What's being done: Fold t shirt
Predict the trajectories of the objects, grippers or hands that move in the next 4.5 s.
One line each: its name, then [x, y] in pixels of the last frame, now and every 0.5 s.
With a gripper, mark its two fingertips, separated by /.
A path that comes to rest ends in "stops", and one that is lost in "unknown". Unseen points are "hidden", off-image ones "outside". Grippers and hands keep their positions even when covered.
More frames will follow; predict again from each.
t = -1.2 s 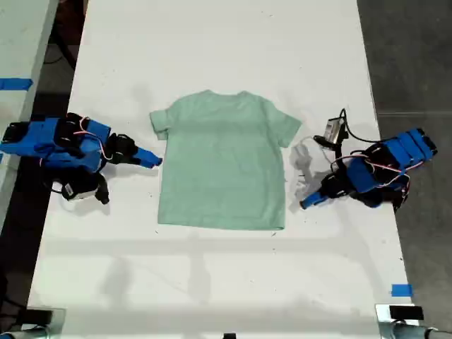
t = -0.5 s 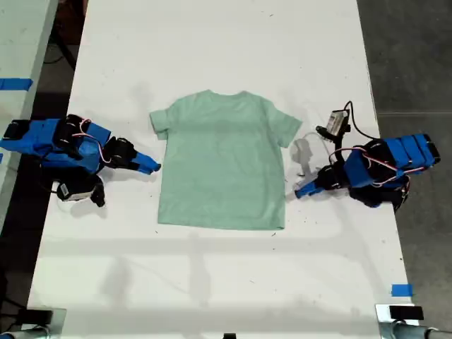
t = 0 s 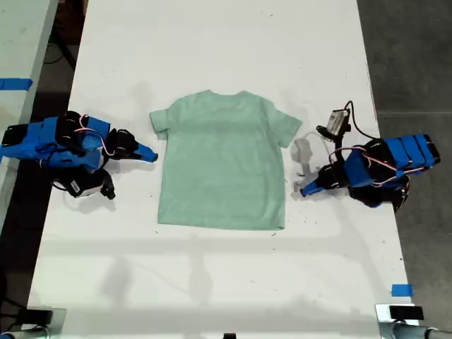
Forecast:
robot's right gripper: [310, 191]/[307, 191] [317, 156]/[316, 156] [302, 125]/[284, 123] [305, 127]/[289, 125] [303, 128]/[297, 126] [301, 124]/[300, 124] [268, 107]/[267, 107] [246, 134]/[245, 135] [253, 132]/[233, 135] [311, 128]/[296, 122]

